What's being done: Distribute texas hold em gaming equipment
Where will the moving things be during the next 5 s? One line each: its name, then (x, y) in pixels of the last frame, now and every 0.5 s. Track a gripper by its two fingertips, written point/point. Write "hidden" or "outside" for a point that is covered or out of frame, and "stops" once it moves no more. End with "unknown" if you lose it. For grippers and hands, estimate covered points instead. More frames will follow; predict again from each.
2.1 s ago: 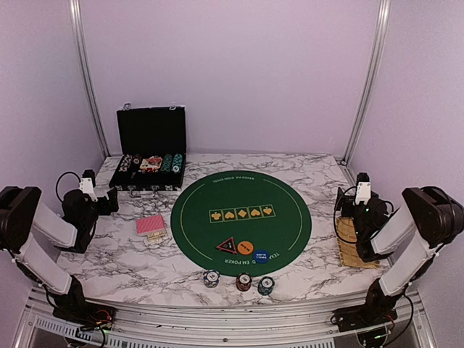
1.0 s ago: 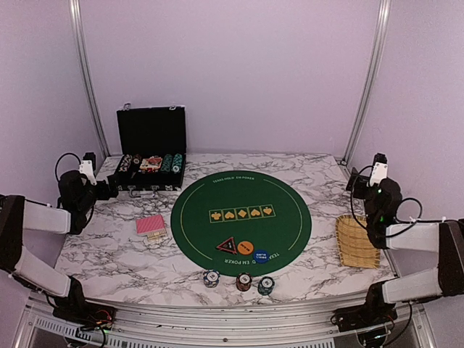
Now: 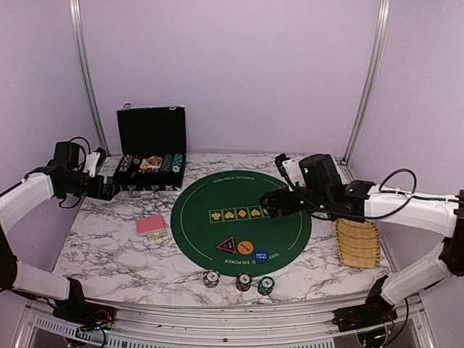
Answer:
red and black triangular all-in marker: (227, 246) (227, 246) (227, 246) (226, 246) (224, 246) (220, 245) hidden hidden (195, 225) (194, 225) (189, 221)
robot's left gripper: (97, 185)/(119, 189) (98, 187)/(119, 192) (98, 183)/(119, 187) (98, 177)/(119, 181) stops
robot's right gripper: (260, 201)/(284, 192) (225, 241)/(242, 229) (226, 249)/(238, 239) (226, 252)/(236, 244) (224, 252)/(232, 244) (217, 247)/(222, 242) (195, 226)/(200, 222) (185, 224)/(199, 215) (197, 235)/(208, 226) (199, 235)/(206, 230) (193, 227)/(197, 224)

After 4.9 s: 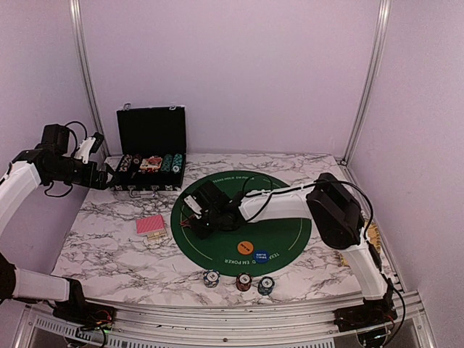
robot's right gripper: (194, 229)/(199, 225) (191, 220)/(195, 217) (209, 227)/(229, 217) (239, 253)/(259, 244) (239, 254)/(257, 246) (238, 248)/(250, 244) (237, 239)/(253, 233) (235, 252)/(252, 245) (238, 248)/(252, 242) (239, 243)/(253, 238) (240, 231)/(259, 224)

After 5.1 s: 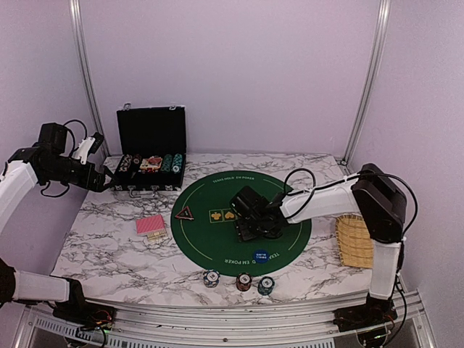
robot's left gripper: (98, 175)/(117, 181) (98, 176)/(117, 181) (98, 174)/(117, 179) (97, 174)/(117, 179) (97, 174)/(117, 179) (96, 174)/(116, 180) (96, 176)/(116, 182) (94, 174)/(113, 182) (94, 177)/(113, 185) (98, 181)/(116, 190) (100, 182)/(117, 190)
robot's right gripper: (240, 232)/(260, 225) (242, 240)/(255, 237) (246, 237)/(255, 235) (243, 222)/(250, 222) (251, 203)/(257, 203) (249, 192)/(255, 192) (246, 187)/(261, 185) (252, 247)/(265, 240) (246, 258)/(260, 249) (250, 256)/(264, 248) (257, 257)/(270, 248)

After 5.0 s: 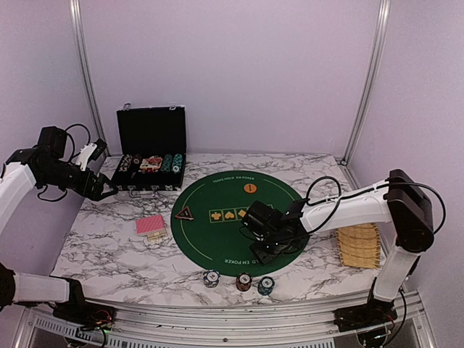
robot's right gripper: (257, 257)/(270, 248) (260, 254)/(274, 244) (211, 256)/(234, 237) (203, 286)/(222, 262) (201, 288)/(217, 266) (201, 284)/(215, 266) (203, 282)/(214, 266) (202, 283)/(214, 267) (203, 283)/(214, 267) (205, 283)/(214, 270) (208, 281)/(214, 272)

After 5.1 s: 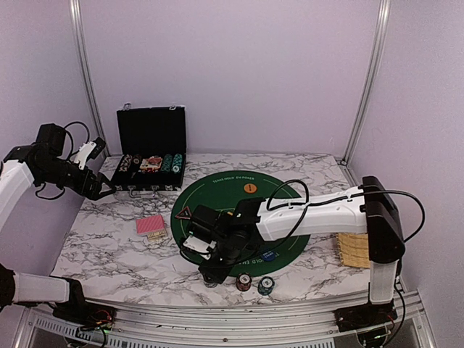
robot's right gripper: (207, 280)/(214, 270) (198, 259)/(206, 250) (192, 235)/(201, 228) (190, 234)/(198, 228) (185, 233)/(195, 227) (182, 232)/(195, 224) (193, 226)/(213, 211) (200, 279)/(217, 256) (202, 288)/(218, 266) (205, 290)/(219, 271) (206, 288)/(217, 273)

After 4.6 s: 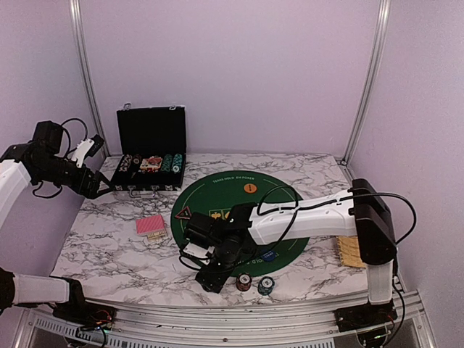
robot's right gripper: (205, 290)/(218, 272) (207, 288)/(216, 273) (208, 285)/(216, 274) (208, 284)/(215, 274) (209, 276)/(217, 266) (227, 231)/(236, 224) (259, 196)/(268, 192) (258, 195)/(267, 192) (259, 194)/(269, 191) (256, 186)/(269, 182) (214, 226)/(233, 210)

